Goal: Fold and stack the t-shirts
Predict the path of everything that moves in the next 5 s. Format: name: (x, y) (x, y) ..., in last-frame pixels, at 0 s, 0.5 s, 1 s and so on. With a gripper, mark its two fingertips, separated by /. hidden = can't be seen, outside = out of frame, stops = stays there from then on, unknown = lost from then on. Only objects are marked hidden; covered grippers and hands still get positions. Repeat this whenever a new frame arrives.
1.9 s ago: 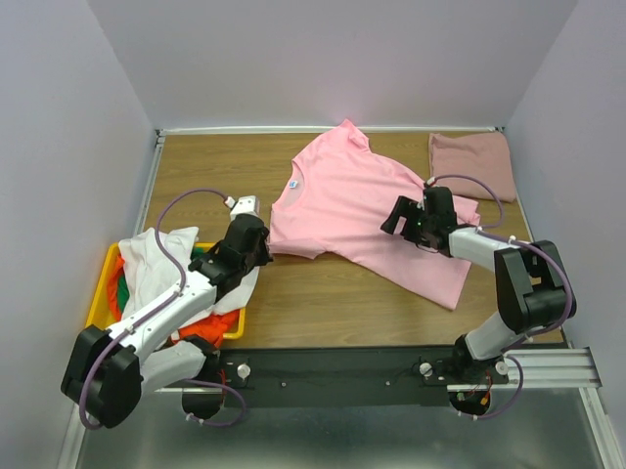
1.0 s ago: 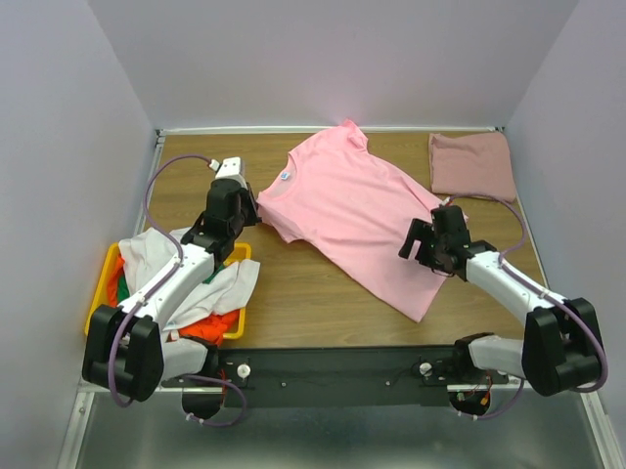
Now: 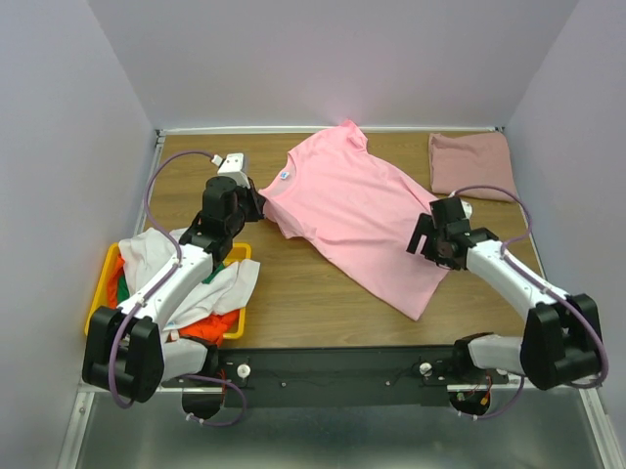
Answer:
robot's left gripper: (263, 198)/(263, 198) (265, 197)/(265, 197) (267, 197)/(267, 197) (268, 198)/(268, 198) (269, 198)/(269, 198) (267, 197)/(267, 197) (262, 208)/(262, 208) (262, 209)/(262, 209) (274, 190)/(274, 190) (284, 174)/(284, 174) (291, 164)/(291, 164)
robot's right gripper: (412, 250)/(442, 261) (398, 287)/(425, 295) (407, 311)/(431, 319) (408, 314)/(427, 321) (409, 317)/(418, 321) (410, 324)/(410, 324) (408, 334)/(408, 334) (401, 330)/(401, 330) (409, 313)/(409, 313) (421, 297)/(421, 297) (429, 293)/(429, 293)

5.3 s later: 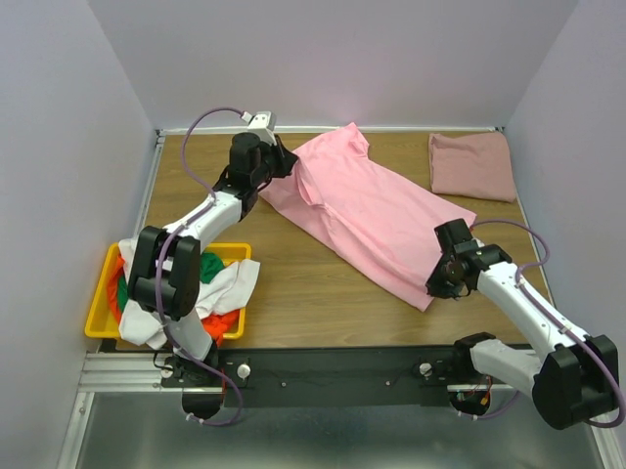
robot's left gripper: (295, 155)/(295, 155) (304, 152)/(307, 152) (292, 158)/(315, 158) (292, 188)/(313, 187) (278, 190)/(299, 187) (307, 186)/(329, 187) (314, 194)/(336, 194) (323, 196)/(345, 196) (345, 189)/(366, 192) (316, 186)/(338, 187) (307, 202)/(329, 201)
robot's right gripper: (431, 293)/(431, 293) (429, 290)/(435, 293) (418, 253)/(445, 269) (395, 271)/(421, 284) (397, 277)/(423, 291) (399, 279)/(425, 294) (399, 278)/(425, 294) (400, 279)/(425, 295) (400, 280)/(425, 295) (395, 257)/(420, 270) (385, 265)/(410, 276)

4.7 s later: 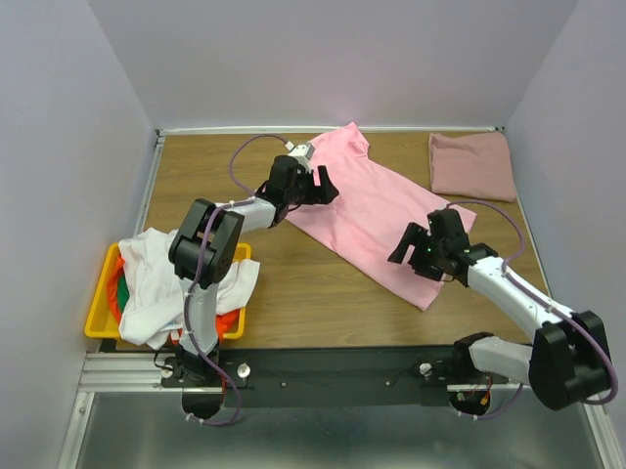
bright pink t-shirt: (370, 210) (366, 213) (362, 217) (359, 223) (358, 230) (363, 239) (365, 250) (365, 262) stops
robot's left gripper: (315, 190)/(337, 190) (305, 202)/(327, 202) (296, 217)/(318, 216) (294, 227)/(316, 226) (299, 237)/(321, 237) (306, 248)/(328, 249) (311, 266)/(332, 266) (312, 284)/(333, 285) (308, 257)/(333, 259) (289, 199)/(318, 200) (292, 182)/(320, 183)
robot's right gripper: (390, 258)/(415, 271) (385, 270)/(410, 282) (389, 267)/(414, 283) (393, 269)/(419, 285) (397, 268)/(424, 286) (414, 283)/(441, 303) (424, 285)/(450, 307) (425, 279)/(452, 301) (437, 231)/(467, 251) (447, 211)/(475, 226) (457, 203)/(481, 218)

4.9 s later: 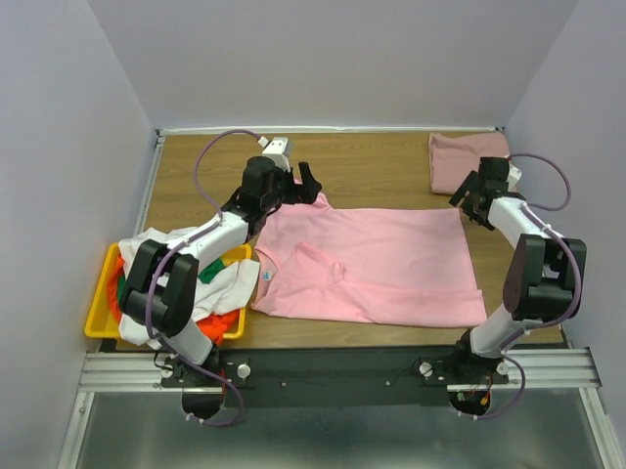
bright pink t-shirt: (365, 265) (365, 265) (365, 265) (365, 265) (365, 265) (365, 265) (365, 265) (365, 265) (365, 265) (363, 248) (362, 236)
robot's left gripper: (292, 183)/(320, 185) (290, 180)/(317, 182) (289, 182)/(316, 184) (288, 177)/(314, 180) (288, 167)/(309, 168) (279, 175)/(299, 176) (280, 177)/(296, 178) (283, 179)/(295, 180) (292, 181)/(292, 181) (293, 163)/(293, 163) (292, 148)/(292, 148)
robot's right gripper: (456, 204)/(481, 220) (452, 210)/(469, 220) (451, 208)/(464, 215) (455, 210)/(456, 211) (455, 211)/(455, 211) (453, 210)/(453, 210) (452, 211)/(452, 211) (452, 211)/(452, 211) (452, 210)/(452, 210) (453, 203)/(453, 203) (457, 189)/(457, 189)

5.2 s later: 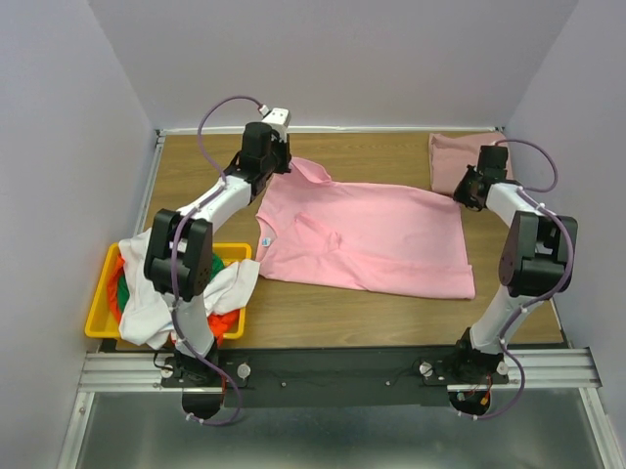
bright pink t-shirt: (362, 235) (364, 245) (364, 252) stops
robot's left gripper: (289, 156)/(289, 156) (284, 186)/(284, 186) (278, 199)/(278, 199) (274, 212)/(274, 212) (260, 225)/(276, 225) (272, 219)/(288, 219) (272, 205)/(290, 204) (267, 199)/(284, 196) (269, 199)/(283, 197) (271, 200)/(282, 198) (277, 197)/(277, 197)
robot's right gripper: (456, 198)/(456, 198) (461, 210)/(461, 210) (465, 221)/(465, 221) (469, 232)/(469, 232) (470, 224)/(496, 243) (448, 227)/(472, 242) (443, 226)/(466, 241) (445, 228)/(468, 243) (450, 219)/(474, 234) (451, 222)/(472, 236) (459, 229)/(467, 234)

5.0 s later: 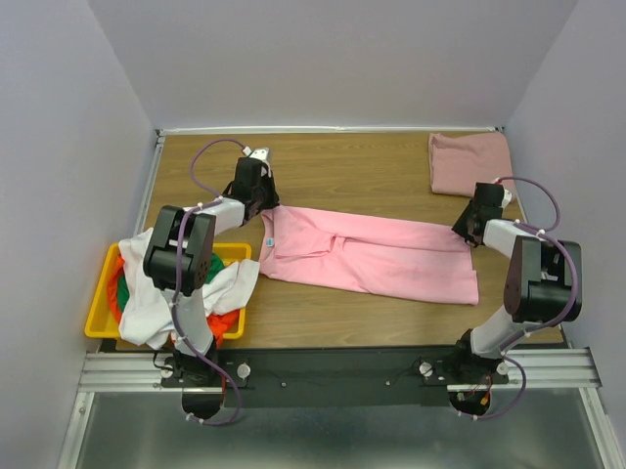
robot's left gripper: (277, 197)/(277, 197) (277, 200)/(277, 200) (277, 200)/(277, 200) (269, 196)/(284, 195) (325, 204)/(340, 207) (331, 238)/(342, 239) (318, 222)/(328, 223) (322, 201)/(332, 203) (325, 197)/(334, 198) (324, 197)/(334, 198) (318, 198)/(328, 199)
robot's right gripper: (458, 229)/(467, 234) (468, 234)/(468, 234) (473, 237)/(473, 237) (470, 218)/(497, 234) (409, 214)/(436, 224) (394, 230)/(419, 240) (392, 237)/(415, 248) (385, 249)/(408, 259) (380, 254)/(403, 263) (371, 258)/(393, 267) (385, 255)/(411, 266)

